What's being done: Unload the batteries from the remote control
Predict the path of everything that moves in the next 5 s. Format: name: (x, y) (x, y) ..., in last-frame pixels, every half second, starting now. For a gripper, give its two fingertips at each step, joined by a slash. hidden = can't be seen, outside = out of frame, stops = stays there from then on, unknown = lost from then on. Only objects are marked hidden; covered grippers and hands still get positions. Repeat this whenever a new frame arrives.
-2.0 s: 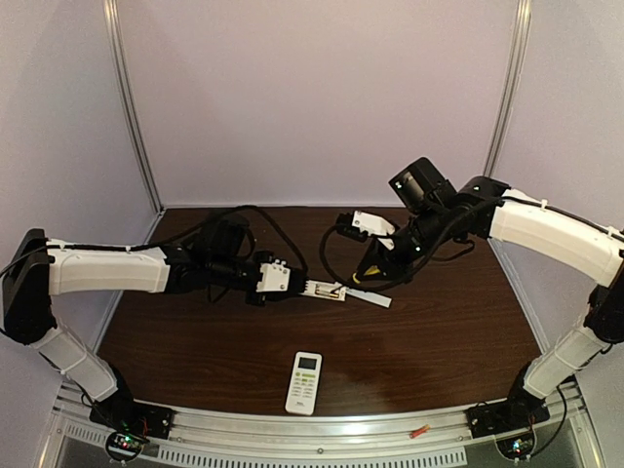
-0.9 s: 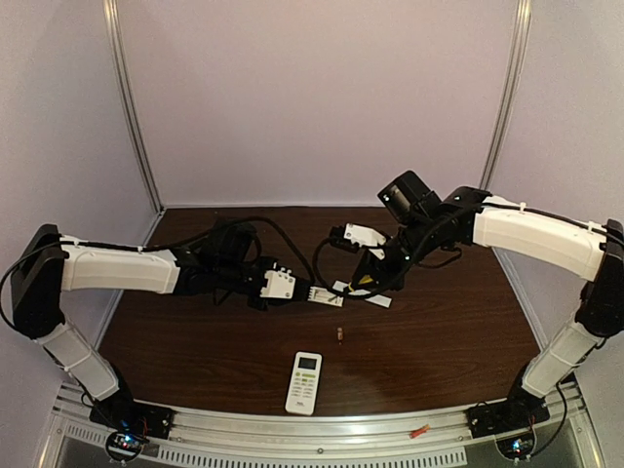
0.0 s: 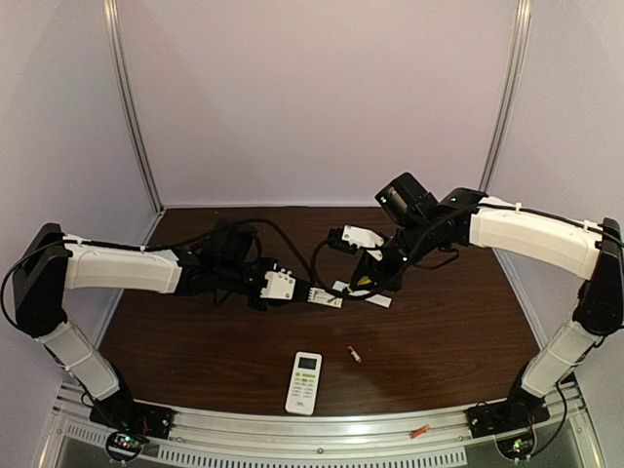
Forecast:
slim white remote control: (307, 293) (307, 293) (305, 289) (292, 282) (271, 281) (250, 280) (250, 288) (251, 290) stops
yellow-handled screwdriver: (351, 288) (351, 288) (355, 279) (369, 269) (376, 265) (382, 260) (379, 263) (377, 265) (375, 268) (364, 271) (348, 281)
left gripper: (307, 300)/(311, 287) (307, 300)/(311, 287) (307, 295)/(310, 282) (295, 289)/(300, 273) (276, 286)/(273, 274) (258, 284)/(246, 276) (257, 291)/(245, 283) (264, 295)/(243, 284) (264, 286)/(243, 276) (260, 289)/(238, 281) (263, 307)/(241, 296)
right gripper: (356, 291)/(350, 283) (356, 291)/(350, 283) (359, 282)/(353, 274) (375, 273)/(369, 264) (378, 269)/(374, 260) (380, 265)/(378, 256) (376, 267)/(375, 258) (374, 269)/(373, 260) (373, 271)/(371, 262) (360, 274)/(361, 265) (344, 285)/(346, 275)

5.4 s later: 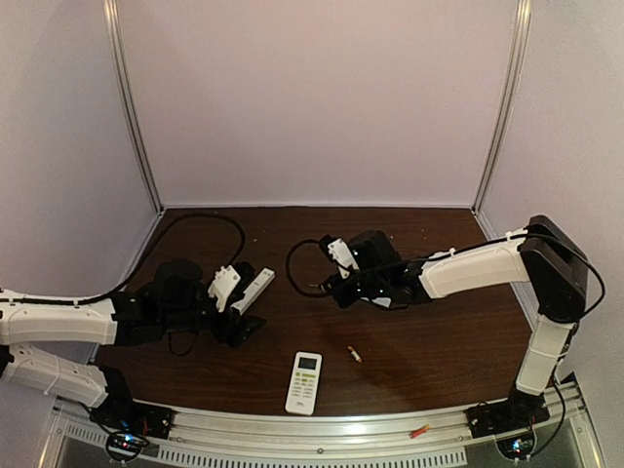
yellow-handled screwdriver: (334, 290) (332, 296) (330, 307) stops
left gripper: (266, 322)/(244, 309) (261, 323)/(239, 310) (255, 324)/(234, 311) (253, 328)/(231, 312) (259, 330)/(238, 314) (273, 306)/(258, 293) (296, 319)/(292, 301) (305, 357)/(311, 335) (309, 377)/(302, 360) (325, 381)/(292, 373) (326, 387)/(286, 381)
right gripper: (331, 293)/(333, 284) (330, 301)/(334, 291) (329, 312)/(335, 301) (325, 312)/(340, 300) (330, 295)/(350, 290) (375, 292)/(370, 273) (403, 299)/(385, 275) (407, 309)/(388, 287) (404, 310)/(385, 288) (408, 313)/(389, 292) (410, 318)/(392, 297)

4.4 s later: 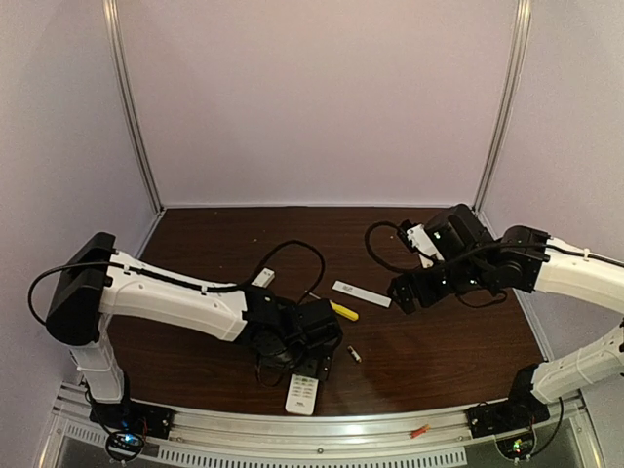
white remote control with display: (303, 383) (303, 383) (302, 382) (298, 363) (290, 322) (285, 260) (304, 224) (323, 209) (333, 191) (338, 177) (341, 169)
left gripper: (325, 380)/(293, 371) (325, 386)/(287, 380) (320, 385)/(287, 379) (313, 365)/(284, 360) (305, 322)/(279, 316) (300, 253)/(290, 246) (317, 215)/(306, 210) (333, 198)/(322, 195) (341, 179)/(331, 178) (343, 163)/(335, 163) (346, 154)/(337, 155)
right gripper: (408, 312)/(389, 292) (410, 318)/(391, 296) (410, 319)/(392, 298) (409, 313)/(390, 292) (402, 294)/(386, 277) (382, 250)/(382, 244) (374, 219)/(373, 214) (365, 200)/(367, 197) (356, 193)/(358, 190) (343, 194)/(346, 192) (335, 193)/(341, 191)

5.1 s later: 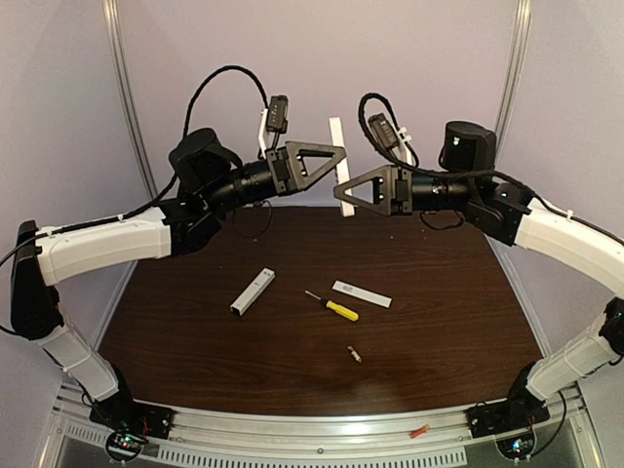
white remote control with display: (341, 167) (341, 168) (340, 171) (336, 185) (341, 219) (335, 243) (326, 247) (321, 250) (318, 254) (319, 255) (313, 243)
left gripper: (346, 152)/(337, 153) (338, 160)/(331, 158) (323, 174)/(320, 169) (290, 189)/(287, 182) (254, 233)/(244, 226) (274, 227)/(249, 237) (296, 223)/(281, 240) (306, 232)/(292, 245) (316, 240)/(303, 250) (319, 246)/(312, 251) (308, 234)/(302, 240)
right gripper: (333, 192)/(340, 190) (334, 194)/(341, 191) (334, 197)/(341, 194) (332, 208)/(343, 203) (341, 243)/(360, 231) (344, 269)/(361, 251) (333, 272)/(350, 252) (330, 275)/(347, 255) (328, 278)/(345, 257) (330, 280)/(346, 259) (333, 262)/(350, 243)

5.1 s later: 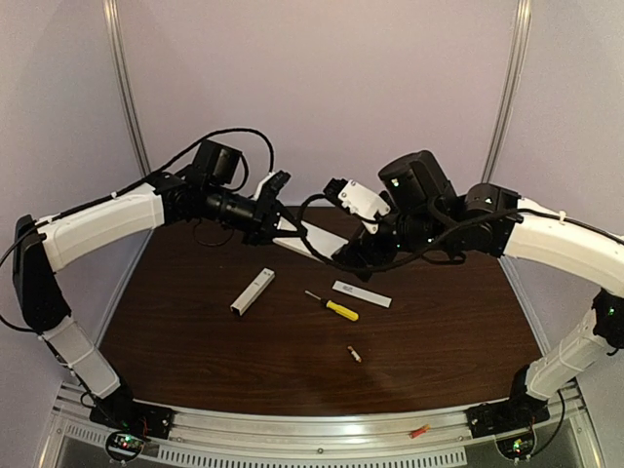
white remote control with display: (312, 241) (300, 238) (295, 240) (303, 238) (308, 235) (314, 228) (317, 218) (319, 212) (321, 207) (322, 204) (325, 204)
left gripper: (306, 232)/(300, 238) (298, 232)/(293, 237) (298, 236)/(293, 241) (303, 233)/(297, 238) (306, 230)/(300, 235) (311, 223)/(305, 228) (314, 213)/(309, 218) (316, 206)/(310, 212) (316, 201)/(310, 207) (318, 197)/(312, 203) (321, 198)/(316, 204)
right gripper: (333, 259)/(351, 241) (361, 265)/(341, 240) (375, 239)/(361, 220) (379, 236)/(355, 221) (375, 239)/(349, 221) (368, 230)/(344, 209) (356, 220)/(336, 199) (348, 214)/(330, 193) (356, 212)/(338, 191) (355, 220)/(339, 204) (351, 220)/(339, 208)

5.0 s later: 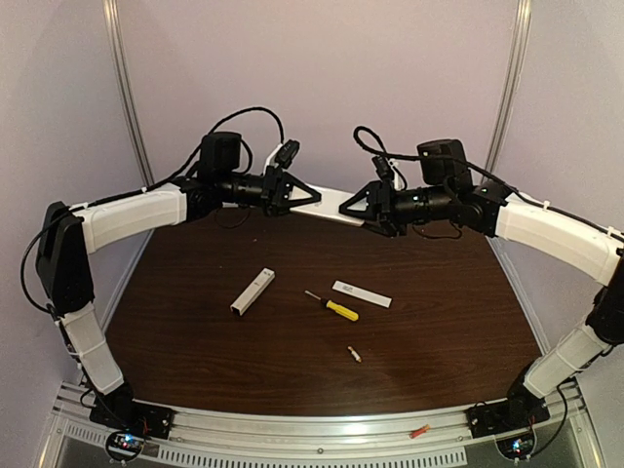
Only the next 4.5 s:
right gripper: (351, 219)/(339, 209) (352, 219)/(341, 211) (351, 217)/(338, 207) (353, 217)/(340, 207) (355, 217)/(343, 207) (357, 217)/(348, 209) (358, 217)/(350, 210) stops

